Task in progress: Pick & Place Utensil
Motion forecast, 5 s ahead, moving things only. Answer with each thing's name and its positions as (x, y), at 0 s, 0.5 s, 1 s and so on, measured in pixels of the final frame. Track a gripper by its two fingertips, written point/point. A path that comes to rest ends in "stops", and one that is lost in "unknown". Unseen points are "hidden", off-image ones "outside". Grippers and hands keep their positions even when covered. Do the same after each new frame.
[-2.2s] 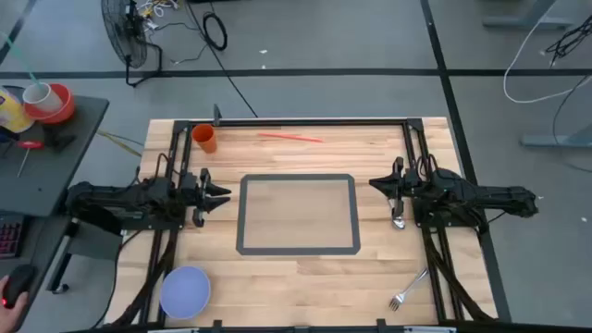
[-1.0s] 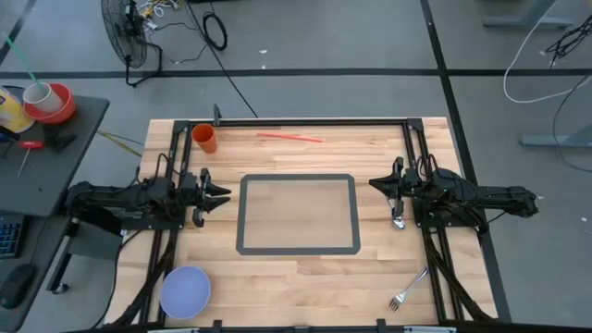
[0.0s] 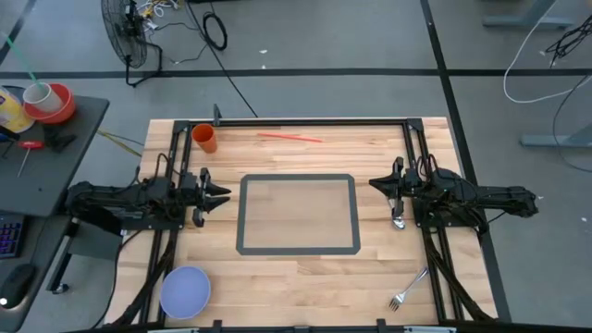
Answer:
blue bowl: (185, 292) (185, 292) (185, 292) (185, 292) (185, 292) (185, 292) (185, 292) (185, 292) (222, 265) (260, 238) (287, 218)
robot's left gripper: (232, 192)/(231, 198) (227, 185)/(226, 191) (231, 207)/(228, 213) (231, 247)/(233, 251) (206, 298)/(209, 304) (187, 308)/(193, 316) (199, 301)/(206, 311) (203, 305)/(206, 311) (205, 303)/(205, 305) (242, 260)/(242, 260) (283, 238)/(283, 239)

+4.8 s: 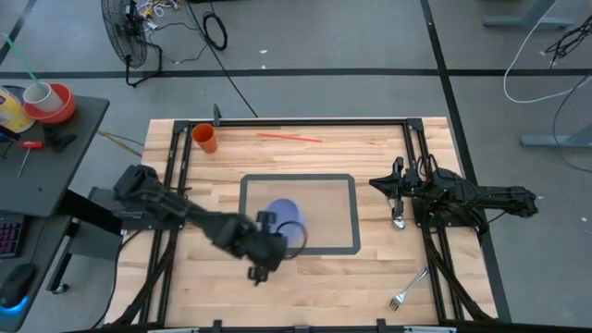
blue bowl: (282, 222) (294, 212) (301, 199) (300, 201) (300, 203) stops
robot's left gripper: (277, 247)/(277, 247) (288, 233)/(288, 234) (293, 222)/(293, 222) (290, 222)/(290, 223) (291, 225)/(291, 226) (294, 226)/(294, 227) (292, 227)/(292, 228) (293, 221)/(292, 229) (279, 235)/(276, 246) (268, 228)/(265, 237) (262, 188)/(261, 198)
robot's right gripper: (369, 183)/(369, 181) (369, 183)/(369, 181) (369, 183)/(369, 181) (369, 183)/(369, 181) (369, 183)/(369, 181) (369, 183)/(369, 181) (369, 183)/(369, 181) (369, 183)/(369, 181) (369, 183)/(369, 181) (369, 183)/(369, 181) (378, 170)/(377, 169)

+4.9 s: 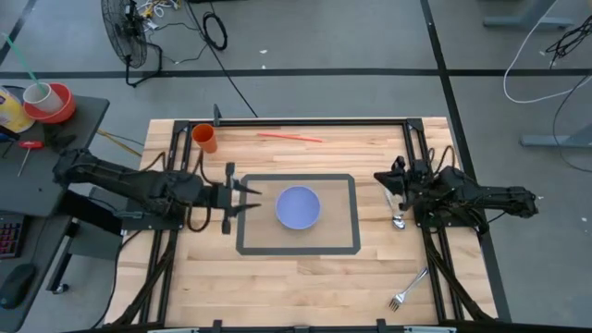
metal spoon: (393, 208) (393, 208) (393, 208) (393, 208) (393, 208) (393, 208) (393, 208) (382, 203) (324, 201) (293, 198) (288, 203)
robot's left gripper: (262, 195)/(262, 205) (260, 185)/(260, 194) (259, 187)/(259, 196) (259, 187)/(259, 196) (260, 186)/(260, 195) (259, 186)/(260, 196) (259, 186)/(259, 196) (244, 184)/(244, 193) (239, 180)/(239, 189) stops
robot's right gripper: (374, 176)/(374, 175) (373, 172)/(373, 172) (352, 197)/(352, 197) (376, 207)/(377, 206) (385, 205)/(391, 202) (389, 205)/(395, 202) (390, 207)/(391, 206) (378, 199)/(378, 199) (322, 192)/(322, 191) (288, 197)/(289, 197) (285, 203)/(285, 202)

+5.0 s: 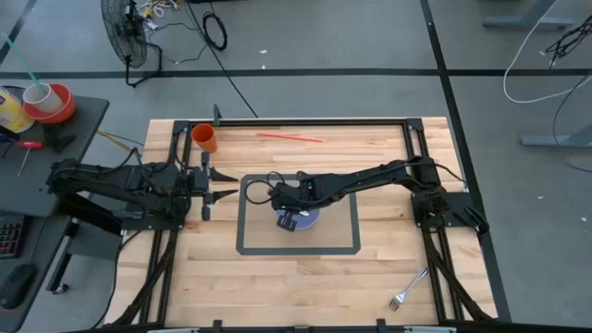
metal fork: (408, 290) (408, 290) (408, 290) hidden hidden hidden hidden hidden hidden (305, 214) (305, 214)
robot's right gripper: (285, 203)/(285, 202) (282, 210)/(284, 207) (283, 212)/(286, 206) (340, 272)/(339, 263) (408, 306)/(406, 298) (411, 294)/(407, 286) (407, 289)/(406, 287) (368, 273)/(367, 272) (303, 213)/(303, 213) stops

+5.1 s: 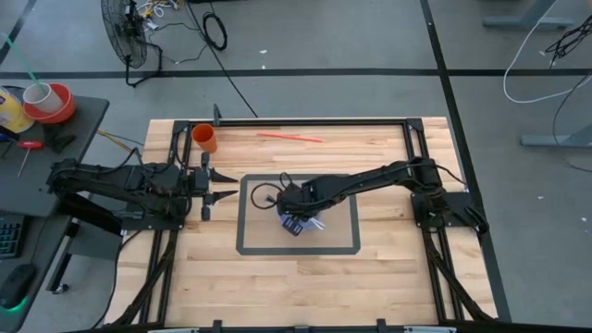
robot's left gripper: (239, 182)/(239, 191) (239, 182)/(239, 191) (239, 182)/(239, 191) (239, 182)/(239, 191) (238, 182)/(239, 191) (238, 183)/(238, 192) (217, 146)/(223, 152) (197, 149)/(218, 151) (194, 150)/(216, 147) (196, 146)/(216, 141) (197, 139)/(216, 133)
robot's right gripper: (300, 211)/(300, 211) (305, 214)/(306, 214) (307, 212)/(308, 212) (306, 213)/(308, 210) (299, 210)/(303, 206) (303, 161)/(307, 157) (294, 154)/(297, 149) (290, 165)/(293, 159) (290, 166)/(292, 161) stops

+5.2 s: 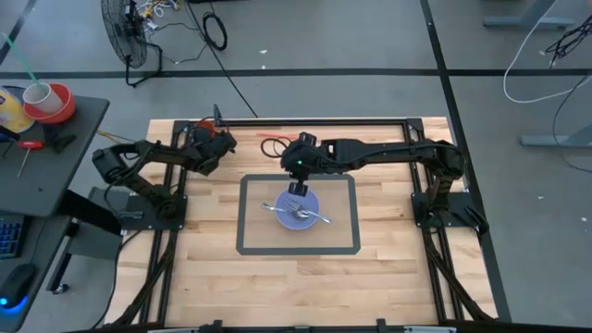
orange cup: (207, 135) (230, 128) (282, 137) (333, 155) (345, 170) (346, 176) (344, 179) (341, 180) stops
robot's left gripper: (199, 138)/(216, 133) (226, 128)/(242, 131) (281, 129)/(293, 142) (330, 149)/(339, 165) (345, 165)/(352, 181) (343, 172)/(349, 188) (341, 175)/(347, 191) (335, 175)/(342, 194) (330, 175)/(337, 194) (331, 181)/(337, 201) (321, 180)/(326, 199)
robot's right gripper: (287, 169)/(288, 163) (301, 182)/(302, 176) (333, 183)/(335, 177) (360, 172)/(362, 166) (369, 163)/(372, 157) stops

